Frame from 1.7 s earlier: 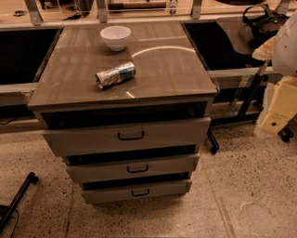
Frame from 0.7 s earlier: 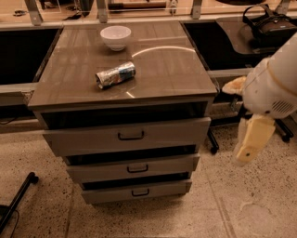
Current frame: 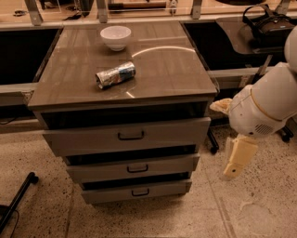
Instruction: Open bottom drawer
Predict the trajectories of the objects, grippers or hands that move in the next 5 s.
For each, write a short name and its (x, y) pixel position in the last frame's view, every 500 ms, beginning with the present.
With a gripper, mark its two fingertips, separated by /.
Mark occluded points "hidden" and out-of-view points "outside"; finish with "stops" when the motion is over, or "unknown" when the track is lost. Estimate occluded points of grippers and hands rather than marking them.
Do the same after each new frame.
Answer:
robot gripper with yellow fingers: (211, 107)/(226, 178) (198, 124)/(212, 193) (193, 134)/(204, 201) (190, 141)/(200, 205) (191, 151)/(200, 210) (188, 161)/(199, 216) (185, 166)/(197, 219) (181, 172)/(194, 222) (175, 180)/(189, 227) (171, 184)/(185, 229) (171, 184)/(184, 227)

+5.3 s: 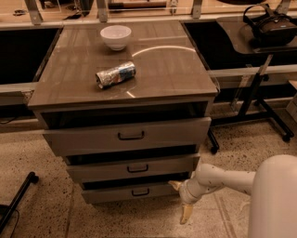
grey drawer with black handle: (137, 189) (137, 189) (137, 189) (137, 189) (137, 189) (137, 190) (137, 192) (138, 198) (138, 200) stops
robot gripper with yellow fingers: (169, 182)/(182, 223) (170, 180)/(182, 220) (169, 178)/(181, 216) (169, 177)/(180, 214) (169, 179)/(177, 210) (169, 181)/(174, 205) (169, 183)/(172, 201) (172, 196)/(174, 206) (172, 200)/(174, 211) stops

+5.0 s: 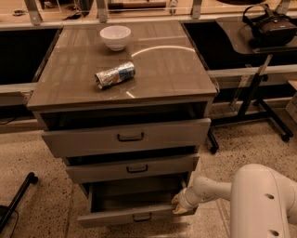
grey drawer with black handle: (137, 201) (138, 203) (138, 203) (138, 204) (138, 204) (138, 204) (138, 204) (138, 204) (138, 206) (138, 212) (139, 214)
robot gripper with yellow fingers: (172, 202)/(174, 212) (173, 205)/(174, 215) (173, 206)/(174, 216) (173, 207)/(174, 217) (172, 201)/(175, 224) (171, 194)/(180, 231) (172, 194)/(181, 235) (173, 203)/(178, 230) (174, 210)/(175, 225) (175, 219)/(177, 233) (176, 223)/(179, 236)

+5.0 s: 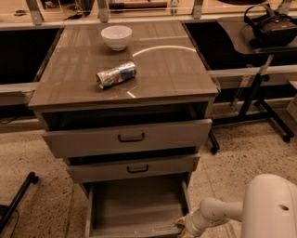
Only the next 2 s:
robot gripper with yellow fingers: (176, 223)/(179, 236) (176, 223)/(179, 236) (177, 220)/(181, 236) (179, 214)/(187, 236) (184, 207)/(195, 236)

